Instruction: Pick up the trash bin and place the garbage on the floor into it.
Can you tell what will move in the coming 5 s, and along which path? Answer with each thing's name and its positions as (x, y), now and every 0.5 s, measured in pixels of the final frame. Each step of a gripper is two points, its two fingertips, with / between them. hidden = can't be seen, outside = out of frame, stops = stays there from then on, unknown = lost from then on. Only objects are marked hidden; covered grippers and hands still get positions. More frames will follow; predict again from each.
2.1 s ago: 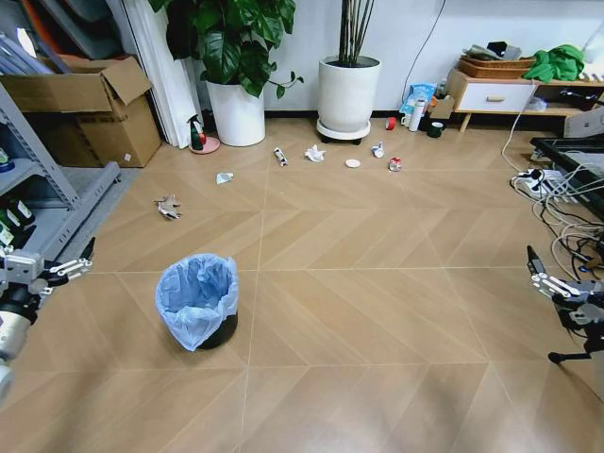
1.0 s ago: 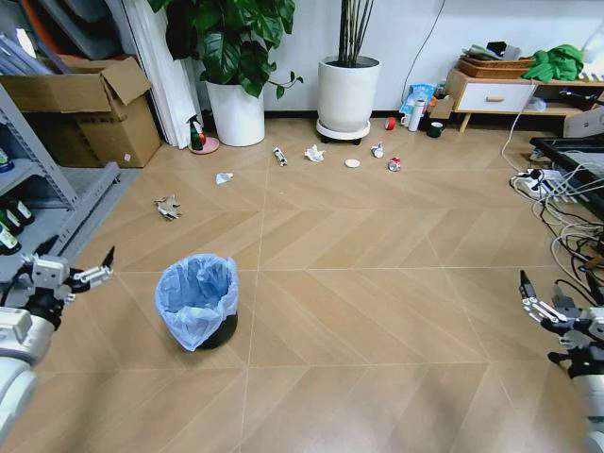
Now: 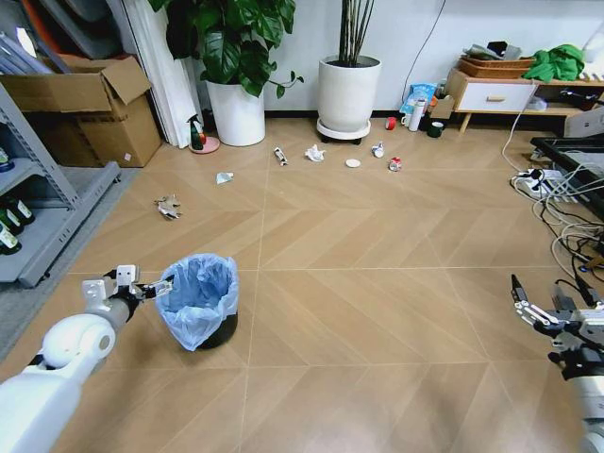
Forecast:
trash bin with blue liner: (197, 302) (197, 302) (198, 302) (194, 297) (173, 276) (160, 269) (161, 268) (161, 267) (162, 266) (164, 266) (166, 269)
crumpled brown paper: (168, 207) (168, 207) (168, 207) (168, 207) (168, 207) (166, 209) hidden hidden (127, 311) (127, 315) (127, 321)
light blue face mask: (224, 177) (224, 177) (224, 177) (224, 177) (224, 178) (224, 179) (219, 192) (214, 214) (211, 239) (211, 251) (212, 255)
robot's left gripper: (138, 280)/(172, 277) (154, 282)/(181, 280) (166, 288)/(176, 287) (167, 285)/(168, 285) (125, 258)/(125, 258) (116, 252)/(117, 252) (122, 252)/(122, 252) (121, 252)/(121, 252) (122, 251)/(122, 251) (124, 251)/(124, 251) (128, 251)/(128, 251)
robot's right gripper: (572, 277)/(517, 278) (576, 278)/(520, 280) (576, 279)/(520, 279) (574, 279)/(519, 280) (578, 287)/(522, 286) (564, 292)/(511, 291) (569, 289)/(515, 289) (567, 287)/(514, 288) (567, 285)/(514, 287) (569, 284)/(515, 286) (579, 289)/(523, 291)

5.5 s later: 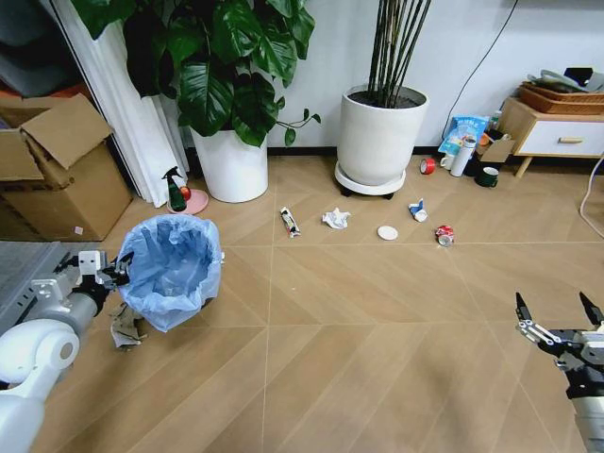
crumpled brown paper: (127, 327) (131, 327) (138, 327) (144, 337) (167, 338) (190, 339) (214, 338) (233, 337) (246, 337) stops
light blue face mask: (213, 259) (216, 260) (222, 260) (228, 267) (247, 268) (265, 270) (285, 270) (301, 270) (312, 270) stops
robot's right gripper: (577, 295)/(522, 297) (575, 293)/(520, 295) (573, 295)/(518, 298) (573, 294)/(518, 298) (574, 292)/(519, 296) (573, 292)/(518, 296) (572, 291)/(517, 295) (571, 289)/(516, 294) (563, 289)/(509, 291) (529, 282)/(481, 290) (512, 285)/(467, 297)

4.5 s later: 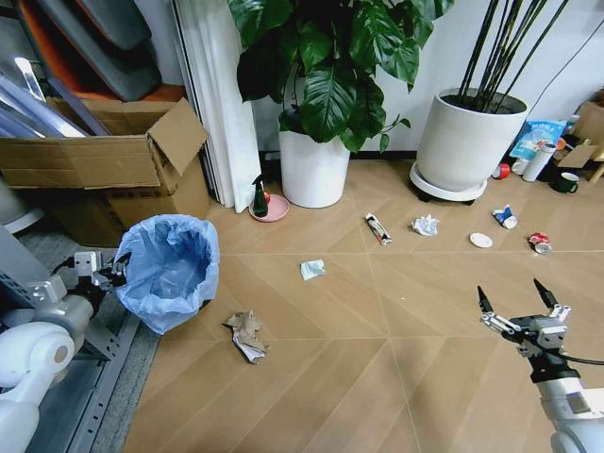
trash bin with blue liner: (167, 272) (170, 276) (169, 275) (170, 275) (173, 275) (178, 280) (173, 280) stops
crumpled brown paper: (246, 337) (246, 342) (255, 352) (262, 360) (263, 360) (263, 360) (263, 360) (263, 360) (263, 360) (263, 360) (270, 346)
light blue face mask: (312, 270) (312, 273) (321, 280) (328, 285) stops
robot's left gripper: (128, 255)/(128, 255) (130, 260)/(130, 260) (129, 259)/(129, 259) (129, 259)/(129, 259) (133, 256)/(133, 256) (139, 264)/(140, 264) (135, 264)/(135, 264) (131, 261)/(131, 261) stops
robot's right gripper: (529, 282)/(481, 290) (512, 285)/(467, 297) (514, 286)/(468, 299) (512, 286)/(466, 299) (470, 291)/(432, 302) (355, 311)/(329, 322) (308, 337)/(284, 356) (287, 340)/(266, 365) (289, 361)/(268, 387) (270, 367)/(255, 387) (274, 379)/(271, 382)

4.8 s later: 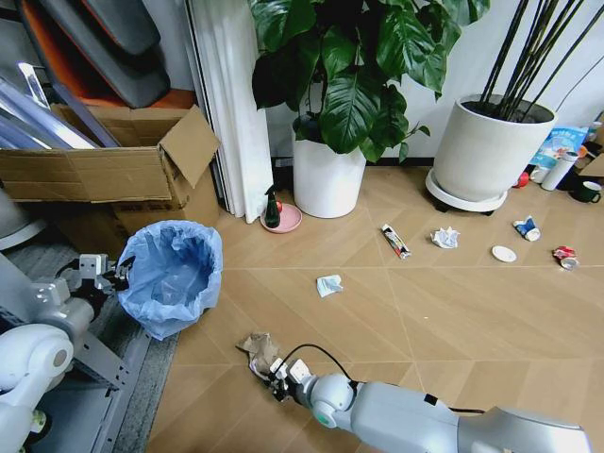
trash bin with blue liner: (170, 278) (174, 284) (179, 291) (187, 294) (223, 299) (237, 297) (230, 297) (219, 297) (208, 297) (210, 299) (210, 304)
crumpled brown paper: (261, 360) (283, 326) (304, 291) (318, 252) (265, 218) (239, 258) (230, 282) (223, 299) (215, 316) (217, 318) (216, 323)
robot's left gripper: (131, 259)/(132, 259) (131, 260)/(131, 260) (136, 267)/(136, 267) (149, 273)/(149, 273) (189, 270)/(189, 270) (208, 273)/(208, 273) (200, 269)/(200, 269) (176, 271)/(176, 271) (173, 274)/(174, 274) (175, 276)/(176, 276) (175, 280)/(175, 280)
robot's right gripper: (271, 374)/(263, 383) (276, 381)/(276, 381) (294, 333)/(294, 333) (327, 271)/(327, 271) (286, 229)/(286, 229) (253, 271)/(252, 272) (262, 267)/(250, 285) (326, 233)/(302, 252) (384, 262)/(356, 276) (407, 290)/(379, 301) (413, 299)/(385, 310)

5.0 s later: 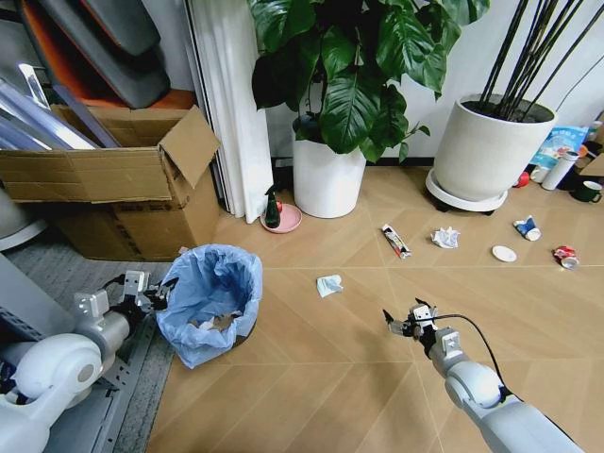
light blue face mask: (329, 285) (329, 285) (330, 289) (331, 298) (333, 306) (334, 315) (335, 325) (335, 328) stops
robot's right gripper: (413, 299)/(385, 310) (414, 300)/(386, 310) (414, 299)/(386, 309) (415, 299)/(387, 309) (415, 299)/(387, 308) (414, 299)/(386, 308) (410, 299)/(382, 309) (387, 301)/(362, 314) (357, 319)/(335, 333) (343, 319)/(322, 332) (341, 326)/(331, 332)

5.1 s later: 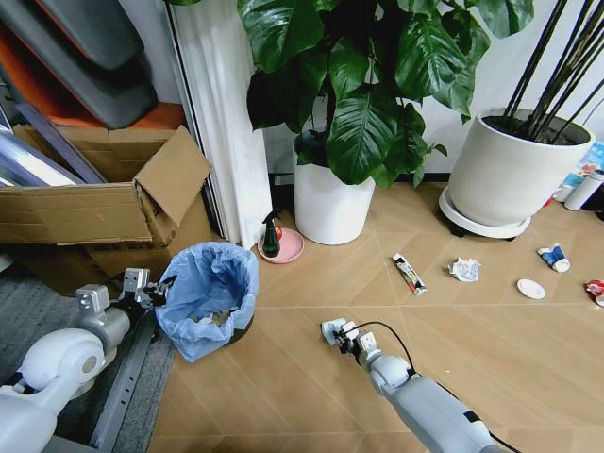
trash bin with blue liner: (207, 300) (209, 310) (228, 302) (247, 294) (258, 287) (258, 285) (252, 289) (243, 296) (231, 304) (230, 316) (231, 319)
crumpled brown paper: (213, 317) (215, 327) (234, 320) (253, 313) (263, 305) (263, 304) (257, 307) (247, 314) (235, 321) (234, 333) (236, 336)
light blue face mask: (334, 330) (346, 327) (316, 293) (285, 258) (265, 261) (264, 282) (257, 295) (247, 302) (235, 310) (234, 322) (235, 325)
robot's left gripper: (174, 278)/(174, 278) (176, 286)/(176, 286) (195, 274)/(195, 274) (223, 268)/(224, 268) (229, 260)/(229, 260) (231, 259)/(231, 259) (218, 265)/(218, 265) (211, 272)/(211, 272) (197, 280)/(197, 280) (198, 291)/(198, 292) (199, 294)/(199, 294)
robot's right gripper: (341, 328)/(333, 332) (349, 326)/(349, 326) (345, 265)/(344, 265) (294, 232)/(294, 232) (270, 261)/(270, 262) (278, 256)/(266, 271) (343, 219)/(319, 233) (440, 258)/(408, 263) (451, 302)/(419, 304) (444, 309)/(413, 311) (445, 311)/(414, 313)

